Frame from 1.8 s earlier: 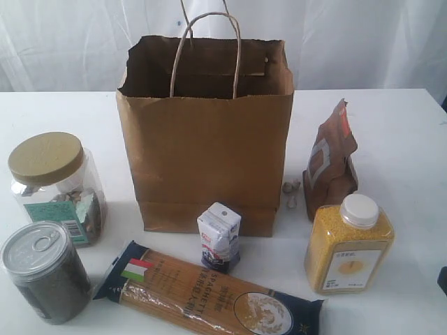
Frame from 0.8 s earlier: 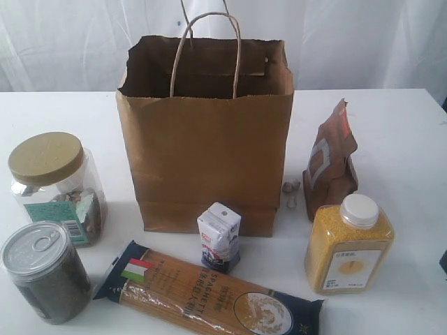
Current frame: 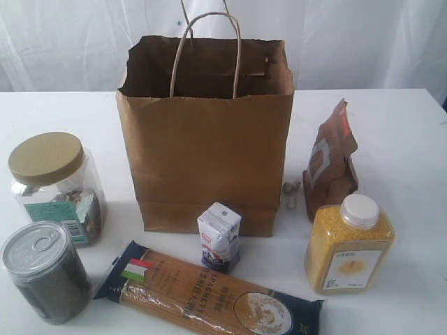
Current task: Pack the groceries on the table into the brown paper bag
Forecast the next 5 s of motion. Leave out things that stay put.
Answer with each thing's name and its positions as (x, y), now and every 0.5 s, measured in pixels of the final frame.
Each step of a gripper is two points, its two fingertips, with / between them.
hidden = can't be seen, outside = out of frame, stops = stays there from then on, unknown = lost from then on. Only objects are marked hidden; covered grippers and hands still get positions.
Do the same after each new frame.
clear jar with gold lid: (59, 189) (59, 189) (59, 189) (59, 189) (59, 189) (59, 189) (59, 189) (59, 188) (55, 183) (39, 172) (75, 40)
robot's left gripper: outside outside outside outside outside/(9, 144) outside/(54, 121) (5, 142)/(74, 144) (17, 154)/(83, 156) (25, 157)/(90, 159) (8, 141)/(73, 150) outside

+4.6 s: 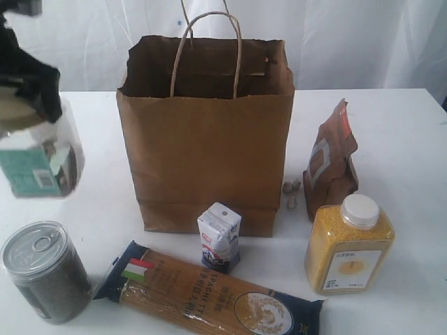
clear jar with gold lid: (36, 140) (89, 4) (156, 22) (166, 17) (178, 21) (191, 46) (186, 73) (181, 95) (176, 117) (172, 135) (170, 138)
brown paper bag: (206, 135) (206, 135) (212, 137) (213, 137) (214, 135) (211, 135) (210, 134) (206, 136) (201, 139) (196, 142) (193, 142)
robot's left gripper: outside/(63, 110) outside outside outside outside outside (168, 16)/(227, 20) (163, 57)/(221, 65) (158, 90)/(216, 97) (147, 101)/(205, 111) (140, 101)/(199, 112)

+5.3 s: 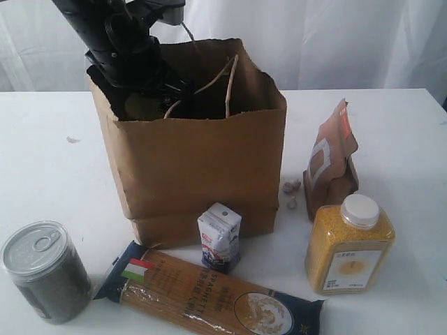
clear jar with gold lid: (168, 140) (165, 143) (172, 129) (178, 130) (185, 132) (190, 133) (190, 134) hidden hidden hidden hidden
brown paper bag: (191, 142) (186, 141) (200, 141) (205, 141) (210, 141) (212, 141) (204, 140) (200, 140) (199, 139) stops
robot's left gripper: (141, 103)/(199, 118) (141, 102)/(195, 125) (148, 89)/(201, 112) (168, 95)/(219, 115) (168, 94)/(216, 119) (177, 88)/(218, 117) (178, 84)/(218, 115) (179, 81)/(220, 112) (180, 81)/(220, 112) (170, 71)/(209, 105) (134, 27)/(183, 59)
robot's right gripper: outside outside outside outside outside (293, 13)/(294, 13) (207, 65)/(207, 65) (216, 44)/(216, 44) (195, 79)/(195, 79) (204, 65)/(204, 65) (227, 23)/(242, 14)

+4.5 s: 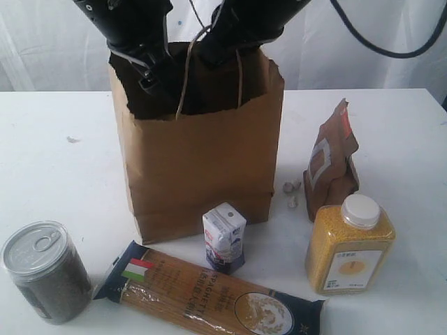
dark can with silver pull-tab lid: (47, 272) (47, 272) (47, 272) (47, 272) (47, 272) (47, 272) (47, 272) (47, 272) (47, 272) (47, 272) (39, 234)
robot's left gripper: (170, 71)/(209, 105) (134, 27)/(183, 59) outside/(162, 2) outside outside outside/(15, 163) outside/(48, 239) (7, 213)/(72, 238) (14, 224)/(77, 248) (23, 247)/(78, 265) (14, 213)/(69, 230)
robot's right gripper: (204, 65)/(204, 65) (227, 23)/(242, 14) outside outside outside outside (446, 49)/outside (427, 95)/outside stops

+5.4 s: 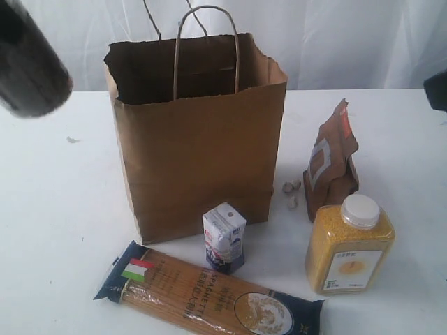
clear jar with gold lid: hidden hidden hidden hidden hidden hidden hidden (192, 157) (197, 156) (203, 153) (212, 150)
dark can with silver pull-tab lid: (24, 60) (136, 38) (145, 81) (145, 90) (145, 99) (144, 107) (139, 127) (136, 172) (147, 189) hidden hidden
brown paper bag: (196, 135) (196, 135) (196, 135) (196, 135) (196, 135) (195, 135) (192, 138) (191, 146) (192, 147) (194, 147) (197, 147)
robot's left gripper: outside/(25, 19) outside (134, 50)/(180, 56) (140, 73)/(184, 81) (138, 77)/(183, 89) (135, 74)/(182, 86) (122, 50)/(178, 62) (119, 42)/(171, 50) (136, 113)/(165, 119) (115, 73)/(156, 84) (101, 12)/(152, 16)
robot's right gripper: (422, 97)/(446, 80) (414, 111)/(438, 93) (414, 111)/(438, 93) (415, 111)/(439, 93) (416, 110)/(440, 92) (416, 110)/(440, 92) (416, 110)/(440, 92) (416, 110)/(440, 92) (413, 107)/(437, 89) (394, 108)/(418, 92) (385, 115)/(408, 99)

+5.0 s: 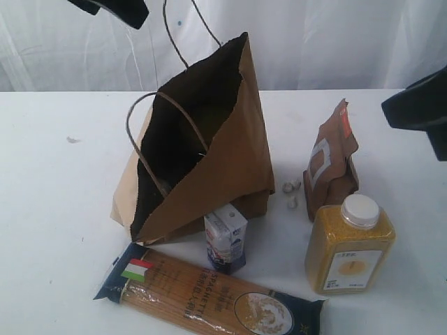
clear jar with gold lid: (212, 150) (212, 150) (217, 151) (228, 152) (232, 150) (226, 146) (221, 144) hidden hidden hidden hidden
brown paper bag: (197, 147) (197, 147) (199, 141) (202, 129) (205, 126) (197, 130) (189, 133) (189, 133) (189, 132) (189, 132) (189, 137)
robot's left gripper: (100, 11)/(151, 16) (122, 64)/(167, 72) (145, 85)/(186, 95) (153, 67)/(156, 68) (152, 49)/(155, 49) (129, 39)/(184, 51) outside/(141, 6) (7, 0)/(73, 15) outside/(46, 102) outside/(43, 118) outside/(44, 118)
robot's right gripper: (385, 115)/(408, 99) (384, 115)/(407, 99) (382, 110)/(406, 95) (380, 110)/(404, 95) (368, 150)/(386, 128) (364, 156)/(381, 133) (313, 157)/(330, 102) (207, 166)/(204, 108) (183, 164)/(176, 113) (187, 147)/(187, 146) (180, 132)/(180, 132)

